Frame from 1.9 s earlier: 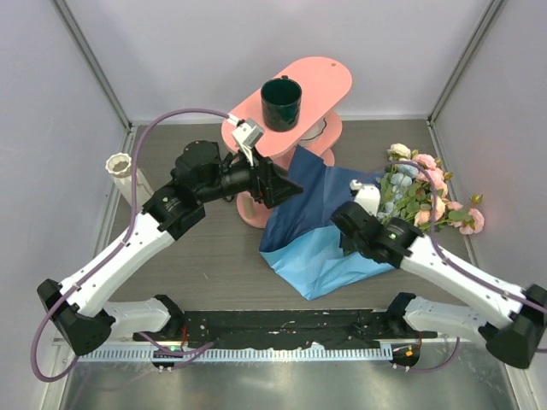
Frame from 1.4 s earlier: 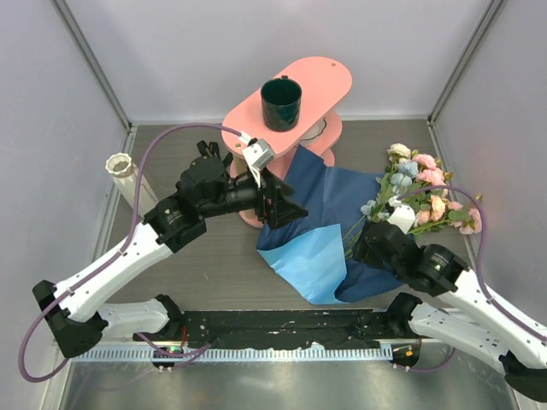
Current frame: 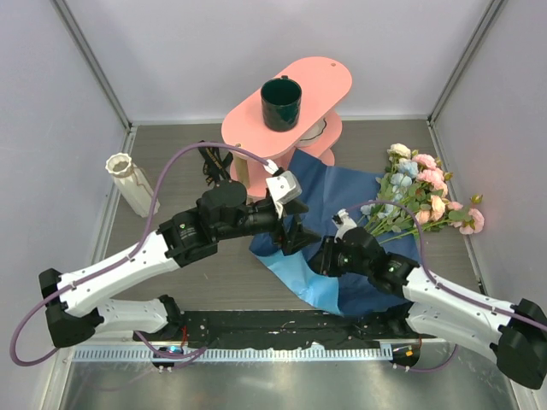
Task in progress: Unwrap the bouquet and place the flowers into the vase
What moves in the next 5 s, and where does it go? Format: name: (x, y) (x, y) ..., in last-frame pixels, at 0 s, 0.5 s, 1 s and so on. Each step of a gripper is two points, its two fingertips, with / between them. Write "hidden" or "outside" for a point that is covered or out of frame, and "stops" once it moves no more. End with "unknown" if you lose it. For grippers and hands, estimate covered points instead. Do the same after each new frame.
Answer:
blue wrapping paper: (338, 236) (338, 242) (332, 249) (326, 257) stops
pink rose stem: (396, 209) (396, 209) (396, 209) (396, 209) (396, 209) (396, 209) (396, 209) (396, 209) (397, 210) (402, 204) (407, 182)
robot's left gripper: (309, 211)/(321, 237) (313, 217)/(325, 240) (311, 218)/(324, 240) (313, 223)/(327, 245) (315, 226)/(330, 250) (311, 223)/(327, 248) (311, 223)/(327, 249) (311, 223)/(327, 249) (311, 223)/(327, 249) (307, 216)/(324, 243) (296, 206)/(315, 238)
robot's right gripper: (305, 266)/(309, 266) (298, 274)/(302, 274) (286, 287)/(290, 287) (302, 267)/(308, 267) (351, 221)/(365, 231) (382, 222)/(388, 229) (385, 219)/(389, 224) (382, 223)/(386, 227) (383, 225)/(384, 226) (388, 221)/(389, 222) (394, 203)/(394, 203)

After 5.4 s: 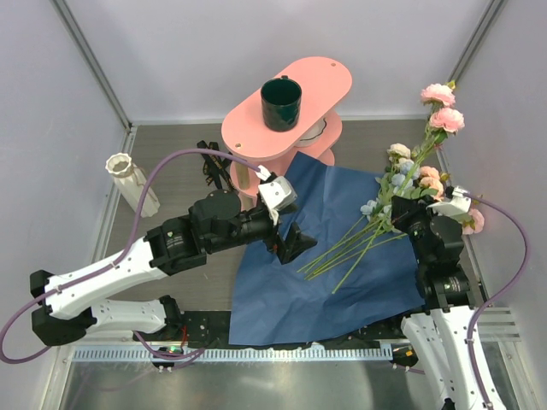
pink rose stem: (411, 166) (392, 130) (376, 126) (369, 135) (330, 123) (264, 102) (177, 73) (91, 44) (65, 30) (73, 38) (83, 57)
robot's left gripper: (299, 210)/(317, 241) (309, 210)/(325, 239) (350, 190)/(367, 210) (368, 193)/(377, 203) (364, 196)/(364, 197) (223, 160)/(224, 160) (165, 122)/(166, 122) (108, 74)/(109, 73) (70, 48)/(71, 48) (76, 58)/(77, 58) (83, 80)/(84, 79)
robot's right gripper: (395, 198)/(396, 198) (376, 190)/(377, 190) (363, 202)/(363, 201) (359, 208)/(359, 208) (355, 215)/(360, 202) (354, 211)/(366, 195) stops

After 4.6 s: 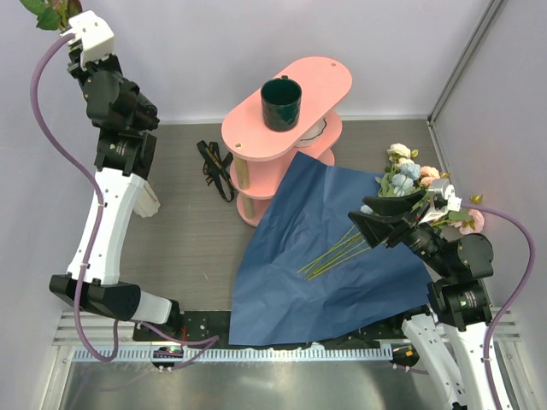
pink rose stem: (72, 41) (88, 63) (81, 87) (84, 95) (81, 93) stops
robot's left gripper: (74, 62)/(75, 61) (89, 93)/(89, 92) (85, 124)/(85, 124) (90, 134)/(94, 131) (84, 145)/(108, 128) (92, 149)/(117, 123) (186, 108)/(209, 106) (297, 173)/(307, 206) (311, 217)/(323, 253) (318, 233)/(329, 272) (316, 230)/(329, 269)
robot's right gripper: (350, 211)/(364, 197) (350, 212)/(363, 198) (350, 212)/(363, 198) (349, 213)/(362, 199) (348, 213)/(361, 200) (346, 211)/(359, 198) (349, 197)/(365, 194) (365, 205)/(380, 215) (379, 229)/(387, 239) (381, 234)/(387, 243) (381, 241)/(385, 249)

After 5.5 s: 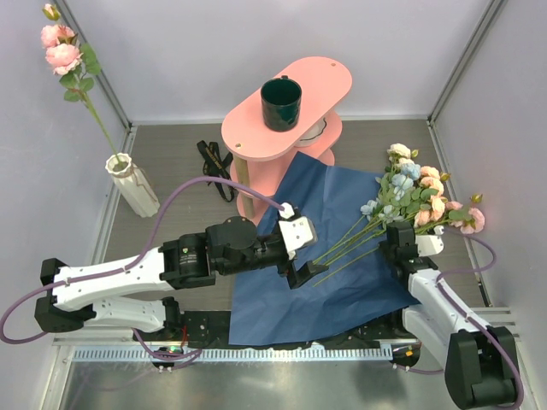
pink rose stem: (417, 233) (430, 217) (429, 183) (409, 152) (393, 130) (387, 119) (379, 123) (358, 124) (246, 102) (162, 82) (120, 62)
robot's left gripper: (315, 228)/(328, 267) (316, 229)/(330, 267) (314, 226)/(329, 265) (314, 226)/(330, 265) (342, 221)/(360, 256) (348, 186)/(369, 207) (362, 196)/(371, 206) (368, 198)/(369, 199) (332, 187)/(332, 188) (177, 139)/(178, 139) (155, 112)/(155, 112)
robot's right gripper: (385, 244)/(386, 245) (397, 231)/(397, 231) (403, 212)/(403, 212) (369, 207)/(369, 207) (363, 208)/(363, 208) (360, 211)/(360, 211) (355, 218)/(355, 218) (353, 220)/(353, 220) (350, 217)/(364, 199) (357, 209)/(376, 198) (357, 209)/(376, 198)

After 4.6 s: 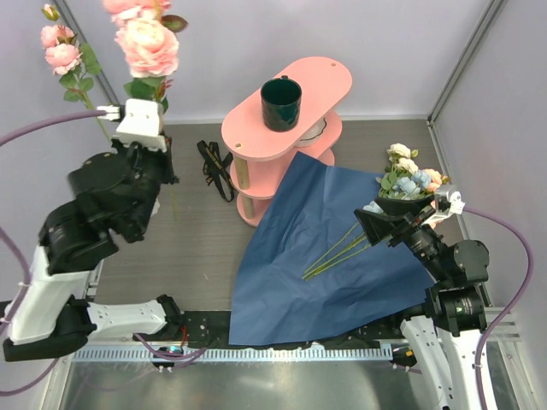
pink rose stem: (155, 77) (105, 56) (74, 58) (70, 61) (74, 65) (73, 76) (70, 91) (68, 98) stops
robot's left gripper: (171, 135)/(172, 135) (129, 100)/(130, 100) (82, 67)/(83, 66) (76, 68)/(77, 68) (85, 84)/(86, 83) (89, 114)/(89, 113) (94, 132)/(101, 126) (93, 153)/(115, 129) (142, 140)/(165, 126) (274, 139)/(287, 157) (321, 223)/(330, 250)
robot's right gripper: (357, 209)/(376, 197) (357, 209)/(376, 199) (356, 210)/(375, 200) (355, 210)/(374, 200) (355, 210)/(374, 200) (355, 211)/(374, 201) (355, 210)/(374, 200) (354, 210)/(373, 200) (353, 206)/(371, 200) (358, 214)/(374, 225) (380, 229)/(386, 238)

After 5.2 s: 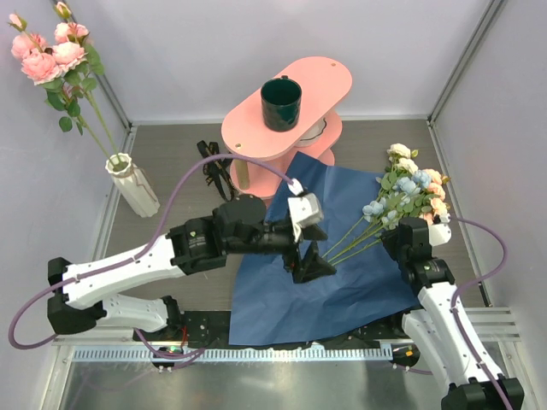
peach rose stem: (398, 225) (398, 225) (398, 225) (399, 226) (412, 223) (408, 203) (378, 184) (363, 176) (362, 178) (356, 179) (352, 179)
robot's left gripper: (328, 239)/(337, 271) (333, 268)/(341, 303) (329, 259)/(339, 293) (327, 255)/(339, 289) (325, 252)/(337, 286) (321, 245)/(336, 280) (316, 228)/(334, 259) (347, 230)/(361, 247) (357, 238)/(363, 246) (354, 236)/(354, 237) (323, 226)/(324, 227)
robot's right gripper: (384, 234)/(388, 240) (383, 240)/(388, 245) (377, 235)/(382, 242) (383, 236)/(386, 240) (397, 230)/(397, 232) (393, 208)/(395, 209) (352, 207)/(353, 206) (349, 218)/(349, 216) (349, 220)/(349, 219) (349, 221)/(349, 219) (351, 214)/(365, 195)

